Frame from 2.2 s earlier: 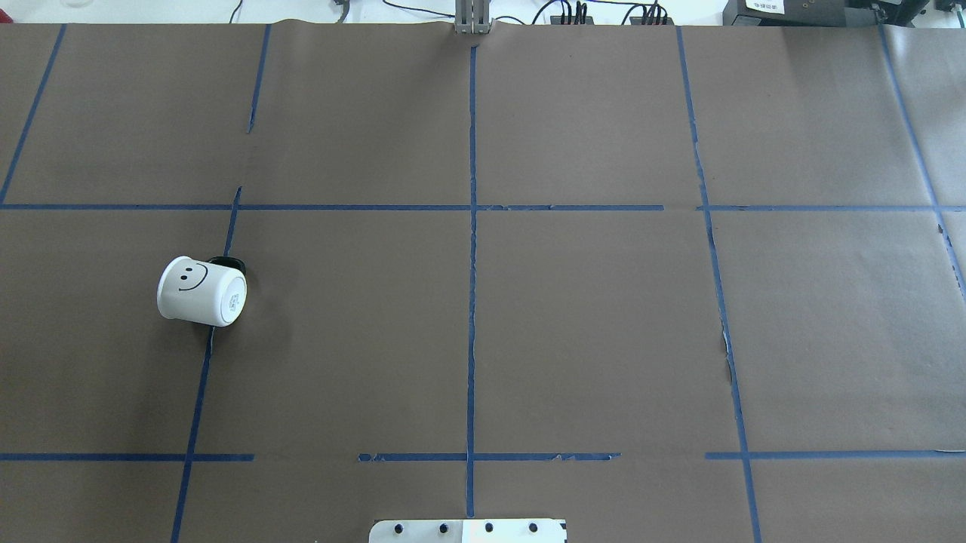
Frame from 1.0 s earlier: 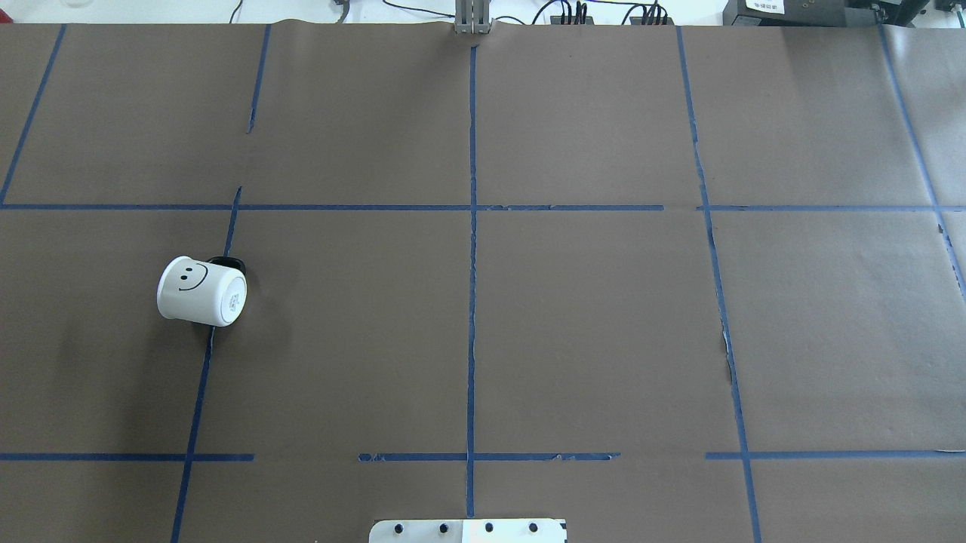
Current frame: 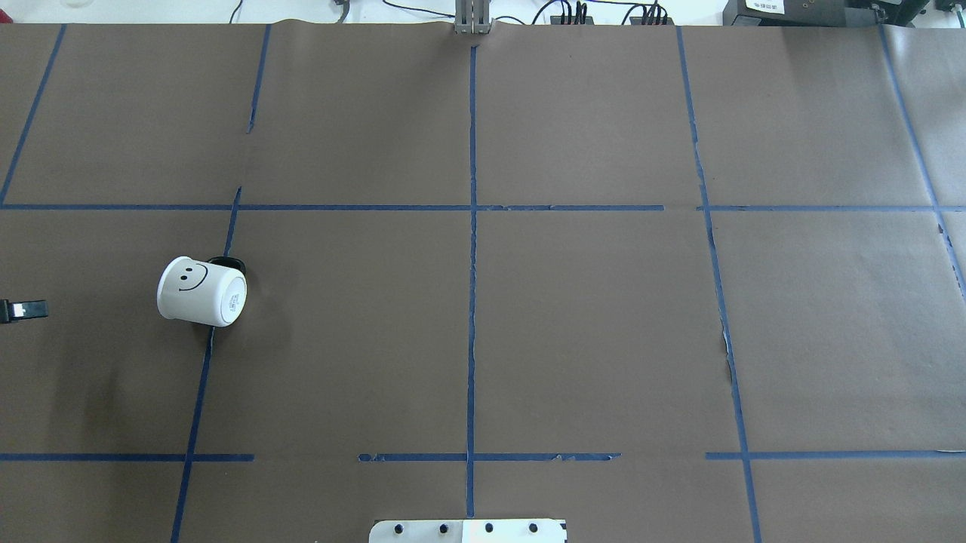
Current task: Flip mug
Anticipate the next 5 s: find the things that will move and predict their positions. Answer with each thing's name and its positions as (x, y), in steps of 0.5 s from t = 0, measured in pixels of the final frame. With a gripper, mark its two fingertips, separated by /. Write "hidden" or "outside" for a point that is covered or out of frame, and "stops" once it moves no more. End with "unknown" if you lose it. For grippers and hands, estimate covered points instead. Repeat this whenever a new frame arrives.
white smiley mug with black handle: (202, 291) (202, 291) (202, 291) (202, 291) (203, 291) (218, 289) (255, 278) (292, 255) (357, 236) (422, 234) (455, 260)
robot's left gripper: (11, 312)/(40, 307) (111, 292)/(122, 291) (147, 286)/(150, 288) (162, 282)/(166, 283) (181, 275)/(184, 272) (205, 284)/(206, 282) (250, 272)/(250, 271) (290, 243)/(291, 242) (367, 210)/(369, 208) (445, 209)/(449, 207) (478, 251)/(482, 249)

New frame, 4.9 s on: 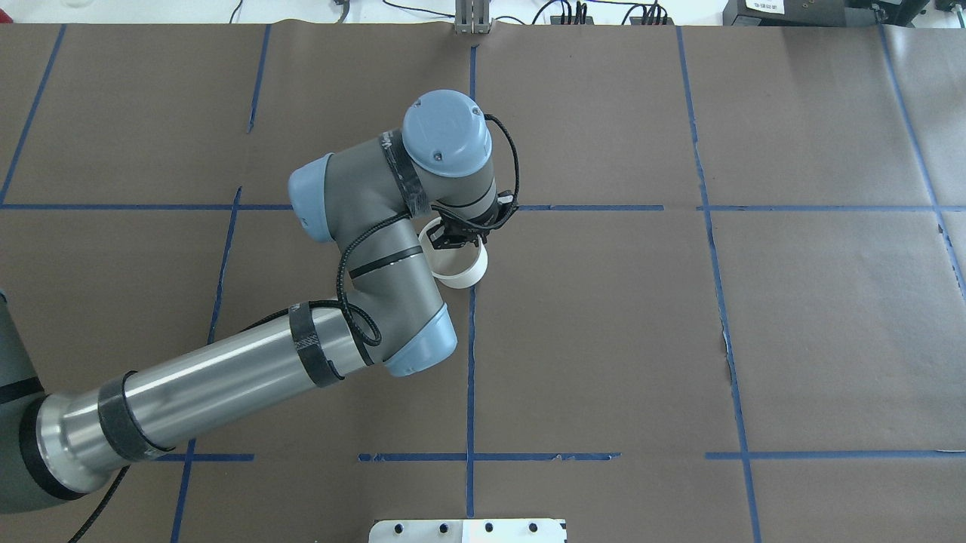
white smiley mug with black handle: (454, 253) (459, 285) stops
robot's left gripper: (475, 241)/(478, 239) (485, 280)/(490, 278) (459, 266)/(505, 251) (293, 195)/(358, 191) (26, 147)/(90, 168) outside outside outside stops

